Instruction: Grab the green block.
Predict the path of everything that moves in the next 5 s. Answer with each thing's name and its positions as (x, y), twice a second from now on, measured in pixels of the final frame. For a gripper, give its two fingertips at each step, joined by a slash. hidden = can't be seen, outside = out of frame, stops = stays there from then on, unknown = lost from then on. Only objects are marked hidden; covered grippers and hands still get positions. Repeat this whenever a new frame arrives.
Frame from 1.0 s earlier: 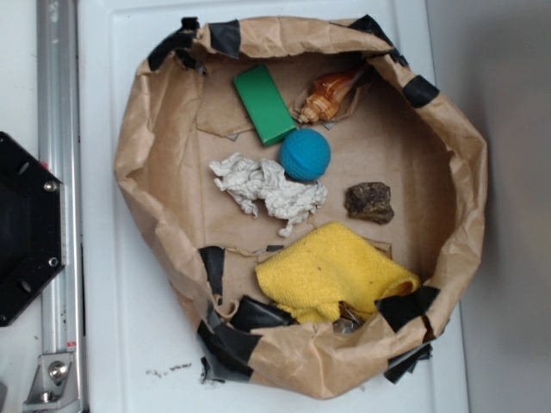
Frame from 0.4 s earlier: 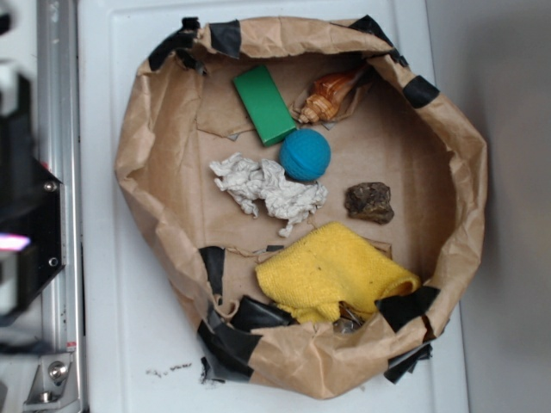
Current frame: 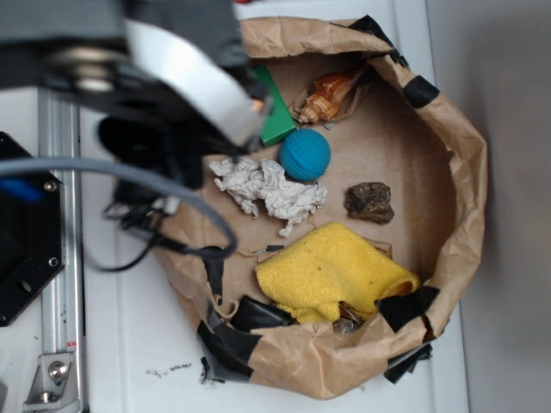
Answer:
green block: (264, 105) hidden (264, 105) (265, 109) (265, 109) (265, 113) (266, 120) (266, 127) (266, 132) (266, 132) hidden
blue ball: (305, 155) (305, 155) (305, 155) (305, 155) (305, 156) (308, 158) (315, 160) (321, 162) (325, 163) stops
crumpled white paper: (269, 190) (269, 190) (269, 190) (269, 190) (269, 191) (269, 193) (270, 196) (271, 199) stops
black robot gripper: (167, 205)/(196, 120) (217, 191)/(255, 115) (191, 175)/(245, 112) (208, 132)/(276, 97) (224, 124)/(284, 98) (226, 128)/(283, 101) (218, 138)/(276, 105) (210, 149)/(269, 109) (203, 156)/(262, 106) (196, 158)/(252, 93) (214, 166)/(269, 105)

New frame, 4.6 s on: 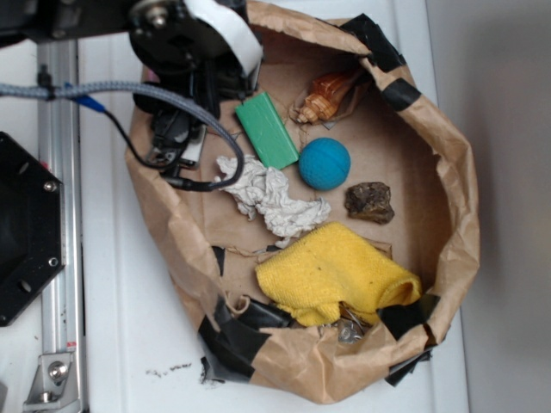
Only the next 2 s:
crumpled white paper: (271, 200) (275, 202) (280, 202) (284, 203) (284, 203)
orange seashell: (329, 95) (331, 95) (338, 97) (350, 102) (350, 103)
black robot gripper: (195, 158)/(251, 90) (218, 169)/(274, 109) (237, 175)/(294, 123) (248, 175)/(303, 129) (251, 170)/(297, 133)

